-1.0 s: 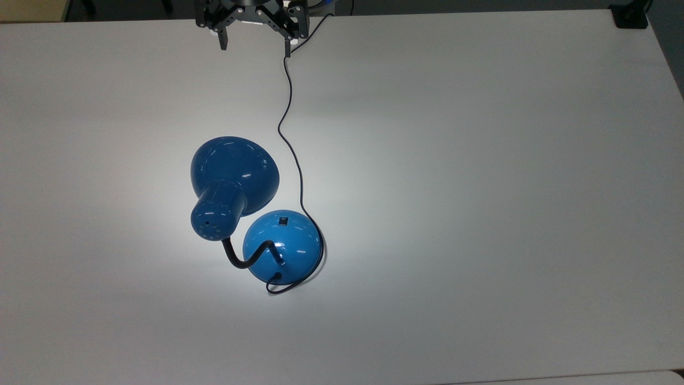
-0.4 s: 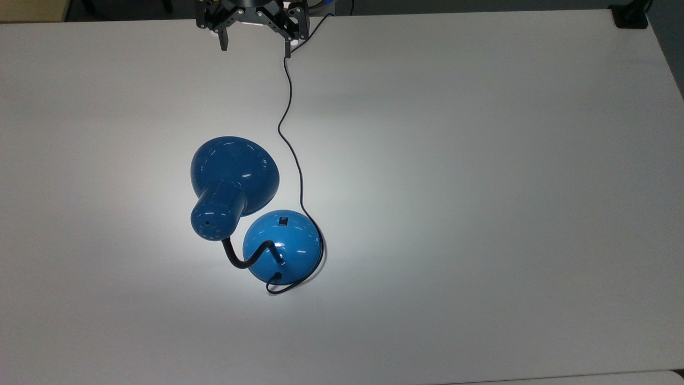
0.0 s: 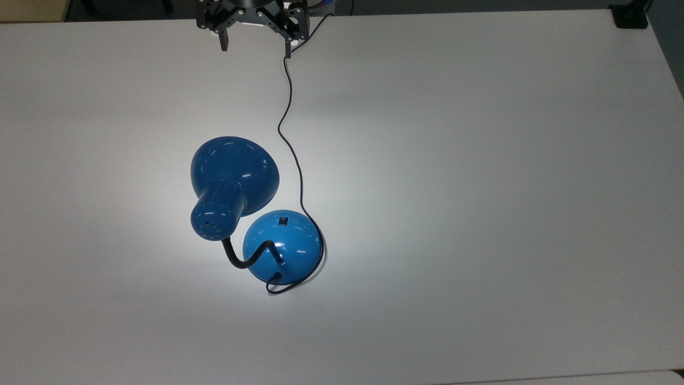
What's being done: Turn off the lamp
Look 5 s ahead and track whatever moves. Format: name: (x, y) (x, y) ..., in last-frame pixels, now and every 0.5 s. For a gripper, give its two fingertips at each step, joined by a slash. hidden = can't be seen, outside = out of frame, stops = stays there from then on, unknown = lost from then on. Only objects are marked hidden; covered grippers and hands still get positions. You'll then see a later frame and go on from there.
gripper: (229, 49)/(286, 54) (239, 54)/(277, 57) (259, 58)/(260, 58) (261, 82)/(262, 82) (269, 163)/(270, 163) (274, 205)/(274, 205) (282, 219)/(282, 219) (287, 220)/(287, 220) (287, 209)/(288, 209) (286, 141)/(286, 141) (281, 71)/(304, 71)

